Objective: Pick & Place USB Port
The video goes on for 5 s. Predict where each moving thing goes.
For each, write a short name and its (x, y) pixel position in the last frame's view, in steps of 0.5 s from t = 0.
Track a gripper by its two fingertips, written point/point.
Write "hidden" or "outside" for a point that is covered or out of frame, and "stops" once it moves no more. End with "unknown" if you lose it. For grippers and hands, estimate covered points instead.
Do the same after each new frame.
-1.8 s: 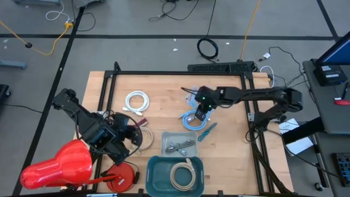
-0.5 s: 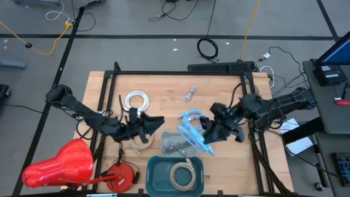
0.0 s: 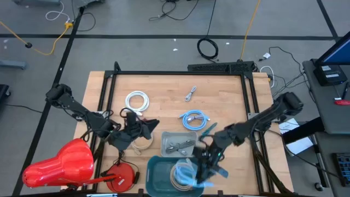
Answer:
light blue coiled cable: (190, 175) (185, 189) (184, 185) (183, 180) (183, 178) (181, 175) (179, 179) (175, 181) (174, 181) (174, 178) (173, 175)
robot's right gripper: (197, 183)/(196, 183) (196, 196)/(195, 196) (188, 187)/(188, 186) (189, 190)/(189, 189) (189, 187)/(188, 187) (185, 183)/(184, 182) (184, 183)/(182, 178) (183, 182)/(182, 178) (189, 190)/(189, 189) (181, 183)/(181, 183) (180, 195)/(180, 195)

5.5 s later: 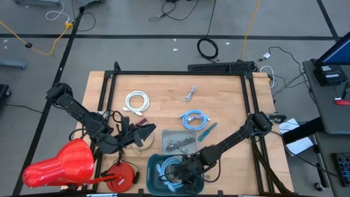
maroon bundled cable: (135, 127) (135, 127) (135, 127) (135, 127) (135, 127) (135, 127) (135, 127) (135, 126) (135, 126) (160, 127) (171, 138)
robot's left gripper: (155, 125)/(156, 127) (155, 126)/(156, 127) (154, 129)/(157, 130) (148, 113)/(149, 115) (131, 112)/(134, 115) (125, 125)/(129, 128) (126, 126)/(130, 130) (124, 128)/(127, 131) (130, 130)/(130, 131) (152, 130)/(152, 130) (170, 139)/(170, 140)
robot's right gripper: (182, 184)/(182, 184) (179, 186)/(179, 186) (190, 140)/(190, 140) (191, 127)/(191, 127) (189, 111)/(191, 108) (185, 109)/(188, 105) (185, 109)/(187, 105) (185, 110)/(187, 107) (184, 112)/(186, 109) (219, 106)/(222, 104) (220, 103)/(223, 102)

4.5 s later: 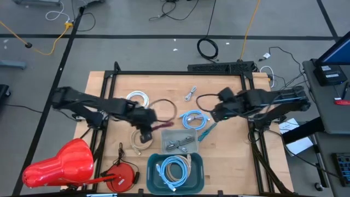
maroon bundled cable: (160, 127) (171, 138) (177, 143) stops
white coiled cable: (137, 102) (137, 102) (137, 102) (137, 102) (137, 102) (137, 102) (137, 102) (138, 103) (137, 103) (157, 141) (173, 164)
robot's left gripper: (152, 130)/(152, 130) (170, 139)/(170, 140) (171, 135)/(171, 141) (169, 108)/(171, 112) (139, 95)/(142, 99) (132, 103)/(135, 106) (141, 105)/(144, 109) (141, 111)/(145, 116) (140, 111)/(141, 112) (159, 150)/(160, 151) (180, 175)/(180, 177)
robot's right gripper: (219, 106)/(222, 104) (220, 103)/(223, 102) (219, 110)/(221, 108) (208, 103)/(211, 101) (193, 107)/(194, 105) (192, 118)/(194, 116) (189, 118)/(191, 116) (189, 119)/(191, 116) (188, 118)/(190, 116) (191, 120)/(192, 118) (213, 118)/(214, 116)

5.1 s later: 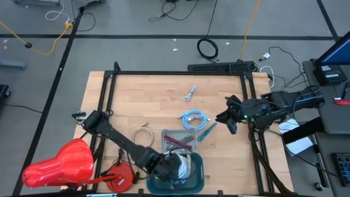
robot's left gripper: (177, 176)/(177, 178) (174, 180)/(177, 184) (178, 157)/(181, 161) (162, 112)/(164, 114) (160, 104)/(162, 107) (159, 109)/(161, 112) (155, 113)/(158, 115) (154, 114)/(157, 117) (156, 114)/(159, 116) (159, 117)/(161, 120) (156, 125)/(158, 128)
robot's right gripper: (215, 119)/(216, 117) (220, 120)/(221, 117) (222, 120)/(223, 118) (210, 123)/(212, 121) (201, 88)/(203, 87) (184, 86)/(185, 84) (194, 94)/(194, 90) (195, 97)/(194, 93) (202, 88)/(205, 85) (195, 93)/(198, 92) (186, 97)/(189, 97)

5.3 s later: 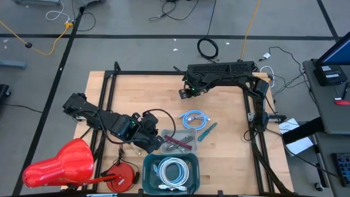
teal plastic bin: (171, 174) (171, 174) (171, 174) (171, 174) (171, 174) (171, 174) (171, 174) (171, 174) (170, 174) (166, 173) (162, 173)
robot's left gripper: (155, 127)/(158, 130) (154, 127)/(157, 129) (155, 127)/(158, 129) (156, 124)/(159, 127) (156, 125)/(159, 128) (158, 109)/(161, 111) (164, 101)/(167, 102) (164, 102)/(167, 104) (161, 103)/(164, 105) (162, 108)/(164, 109) (161, 107)/(164, 109)
robot's right gripper: (187, 96)/(190, 95) (185, 99)/(186, 97) (203, 80)/(203, 77) (196, 84)/(196, 81) (195, 92)/(195, 89) (194, 87)/(195, 84) (196, 73)/(196, 73) (195, 81)/(195, 81) (206, 75)/(206, 75) (205, 75)/(205, 75) (191, 78)/(191, 78)

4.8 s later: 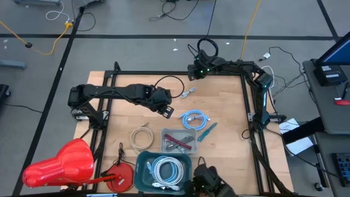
small silver bundled cable: (189, 93) (189, 93) (189, 93) (189, 93) hidden hidden (196, 107) (191, 121) (187, 134) (185, 140) (185, 141)
robot's left gripper: (161, 107)/(164, 109) (161, 107)/(164, 109) (161, 109)/(164, 111) (161, 111)/(164, 113) (161, 112)/(164, 113) (162, 112)/(165, 114) (162, 111)/(165, 113) (152, 105)/(155, 107) (138, 105)/(141, 107) (138, 94)/(140, 97) (149, 87)/(151, 90)
robot's right gripper: (194, 77)/(194, 77) (190, 85)/(190, 85) (189, 91)/(189, 90) (188, 91)/(190, 87) (193, 96)/(194, 93) (196, 92)/(196, 92) (197, 108)/(198, 108) (184, 139)/(184, 139) (184, 141)/(184, 137) (183, 139)/(184, 132) (189, 125)/(190, 119)

